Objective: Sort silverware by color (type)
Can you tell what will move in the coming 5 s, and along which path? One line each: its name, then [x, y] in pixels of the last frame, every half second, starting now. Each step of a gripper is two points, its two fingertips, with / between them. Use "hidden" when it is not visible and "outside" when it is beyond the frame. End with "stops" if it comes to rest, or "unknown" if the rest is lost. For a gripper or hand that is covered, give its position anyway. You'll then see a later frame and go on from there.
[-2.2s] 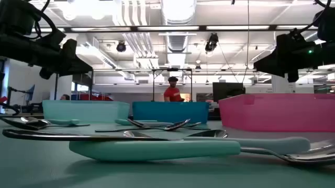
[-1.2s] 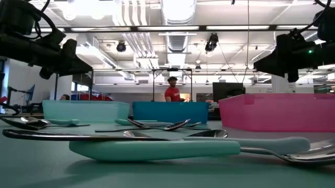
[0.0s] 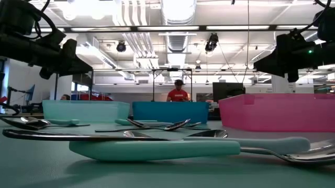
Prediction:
robot's right gripper: [254, 75]/[257, 78] [254, 75]/[257, 78] [254, 75]/[257, 78] [254, 75]/[257, 78] [254, 75]/[257, 78] [254, 75]/[257, 78] [254, 74]/[257, 78] [255, 79]/[260, 82] [257, 90]/[264, 92] [262, 106]/[268, 105] [261, 115]/[267, 114]

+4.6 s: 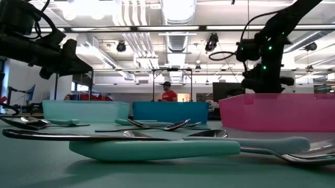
robot's right gripper: [263, 109]/[269, 108] [256, 115]/[262, 114] [257, 127]/[261, 126] [256, 122]/[257, 122] [241, 92]/[241, 92] [264, 85]/[264, 86] [279, 93]/[281, 99] [243, 74]/[247, 76] [252, 106]/[256, 107] [257, 117]/[260, 117] [264, 128]/[266, 127]

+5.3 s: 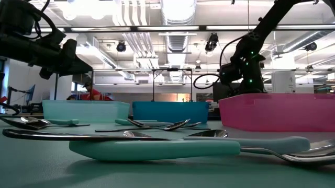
gray-handled utensil: hidden [233, 96] [244, 82] hidden hidden hidden hidden hidden hidden hidden hidden
mint-handled spoon: [150, 123] [150, 123] [150, 123] [150, 123] [150, 123] [150, 123] [150, 123] [151, 116] [155, 98] [175, 92] hidden
robot's right gripper: [264, 126]/[264, 126] [234, 95]/[235, 95] [240, 76]/[240, 76] [267, 98]/[268, 98] [253, 82]/[256, 86] [199, 88]/[201, 93] [163, 108]/[165, 110] [163, 126]/[165, 126] [167, 108]/[167, 108] [184, 90]/[184, 90] [186, 100]/[187, 100]

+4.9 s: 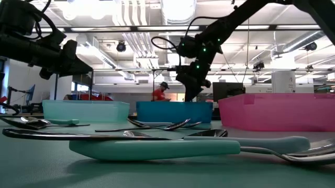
all-metal spoon: [144, 127] [144, 127] [144, 127] [144, 127] [144, 127] [143, 127] [142, 127] [141, 127] [142, 127] [143, 127] [142, 112]
robot's left gripper: [88, 72]/[91, 70] [88, 72]/[91, 70] [88, 72]/[91, 70] [88, 72]/[91, 70] [88, 73]/[91, 71] [88, 73]/[91, 71] [88, 73]/[91, 71] [88, 73]/[91, 71] [88, 73]/[91, 71] [88, 73]/[91, 71] [92, 67]/[94, 64]
robot's right gripper: [187, 103]/[187, 103] [170, 83]/[170, 83] [171, 84]/[171, 84] [167, 80]/[167, 81] [158, 112]/[158, 115] [156, 132]/[156, 133] [157, 125]/[157, 125] [153, 126]/[153, 126] [157, 148]/[157, 147] [157, 146]/[157, 146] [150, 111]/[150, 111]

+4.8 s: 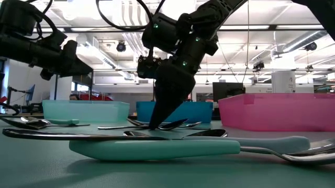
all-metal spoon: [144, 126] [140, 90] [142, 80] [142, 79] [142, 79] [141, 79] [146, 67] [146, 51] [141, 43] [138, 38] [135, 33]
robot's left gripper: [89, 73]/[92, 71] [98, 44]/[99, 40] [99, 49]/[101, 44] [97, 63]/[100, 59] [105, 54]/[106, 49] [109, 58]/[110, 52] [121, 37]/[120, 31] [124, 46]/[126, 41] [126, 41]/[130, 38] [125, 30]/[127, 25] [126, 23]/[126, 23]
robot's right gripper: [154, 130]/[154, 130] [147, 91]/[147, 91] [148, 82]/[148, 82] [148, 82]/[148, 82] [148, 82]/[148, 82] [147, 81]/[147, 81] [150, 74]/[150, 74] [152, 49]/[152, 49] [146, 48]/[146, 48] [141, 41]/[141, 41] [140, 37]/[140, 37]

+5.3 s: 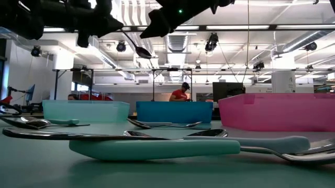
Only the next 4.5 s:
all-metal spoon: [130, 39] [100, 77] hidden hidden hidden hidden hidden hidden hidden hidden
gray-handled spoon: [168, 124] [168, 124] [168, 124] [168, 124] [168, 124] [168, 124] [168, 118] [160, 91] [156, 69] [164, 62]
robot's left gripper: [123, 27]/[123, 27] [100, 67]/[100, 67] [91, 86]/[94, 87] [130, 73]/[134, 69] [154, 102]/[156, 100] [153, 125]/[155, 126] [150, 138]/[151, 138] [154, 102]/[154, 102] [149, 67]/[150, 66] [163, 60]/[164, 59]
robot's right gripper: [143, 39]/[144, 39] [155, 57]/[158, 56] [159, 61]/[162, 60] [176, 58]/[178, 58] [201, 69]/[203, 69] [212, 72]/[213, 72] [215, 73]/[216, 73] [219, 82]/[220, 81] [189, 66]/[192, 68] [177, 54]/[181, 60]

